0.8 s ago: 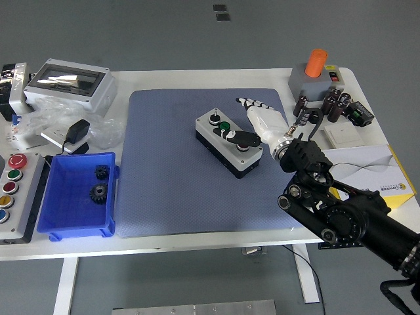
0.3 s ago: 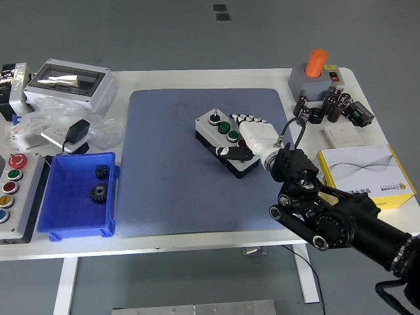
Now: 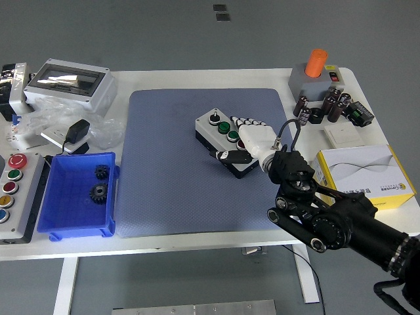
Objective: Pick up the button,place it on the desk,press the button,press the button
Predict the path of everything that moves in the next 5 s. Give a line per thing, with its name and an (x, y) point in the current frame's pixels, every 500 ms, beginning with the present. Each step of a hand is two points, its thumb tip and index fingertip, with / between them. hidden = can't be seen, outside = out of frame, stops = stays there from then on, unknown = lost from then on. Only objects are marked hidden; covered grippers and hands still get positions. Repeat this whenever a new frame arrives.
grey push-button box: (229, 143) (230, 143) (225, 144) (218, 143) (199, 146) (194, 172) (200, 177) (204, 174) stops
white and black robot hand: (210, 154)/(231, 117) (214, 154)/(236, 117) (214, 153)/(235, 122) (211, 151)/(230, 124) (197, 158)/(209, 125) (195, 186)/(198, 149) (200, 190)/(203, 155) (203, 187)/(202, 148) (208, 184)/(200, 134) (217, 168)/(205, 108) (220, 155)/(209, 128)

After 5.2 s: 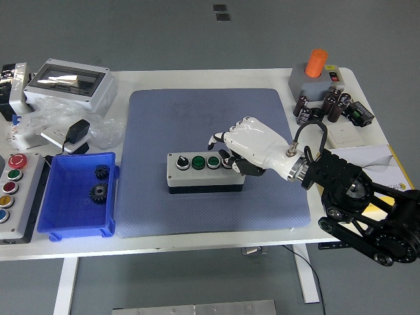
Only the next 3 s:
white and black robot hand: (220, 152)/(209, 148) (221, 159)/(212, 159) (219, 157)/(209, 156) (226, 146)/(215, 140) (217, 180)/(210, 125) (219, 194)/(210, 141) (216, 194)/(208, 140)

